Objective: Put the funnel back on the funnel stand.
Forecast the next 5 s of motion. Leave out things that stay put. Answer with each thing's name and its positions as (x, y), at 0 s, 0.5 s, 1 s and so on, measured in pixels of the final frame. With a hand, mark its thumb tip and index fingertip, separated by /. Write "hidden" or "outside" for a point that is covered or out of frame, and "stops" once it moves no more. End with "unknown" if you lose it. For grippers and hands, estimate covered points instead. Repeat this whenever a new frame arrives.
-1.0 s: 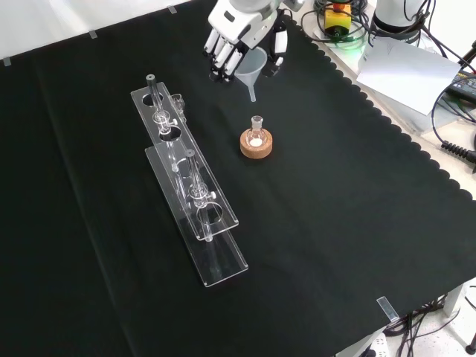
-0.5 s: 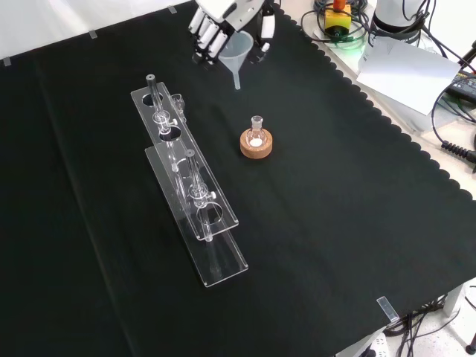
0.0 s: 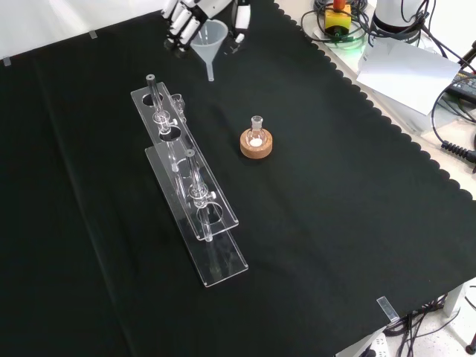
translucent plastic funnel: (209, 43) (173, 42) (154, 45) (145, 48) (141, 54) (141, 59) (142, 65) (143, 72) (144, 79) (145, 84) (147, 90)
white five-fingered robot hand: (230, 51)/(181, 54) (194, 51)/(144, 52) (174, 55)/(124, 56) (165, 57)/(115, 58) (162, 64)/(112, 65) (162, 68)/(112, 69) (163, 73)/(113, 76) (163, 79)/(114, 83) (164, 86)/(115, 90) (168, 85)/(112, 91) (174, 77)/(111, 82)

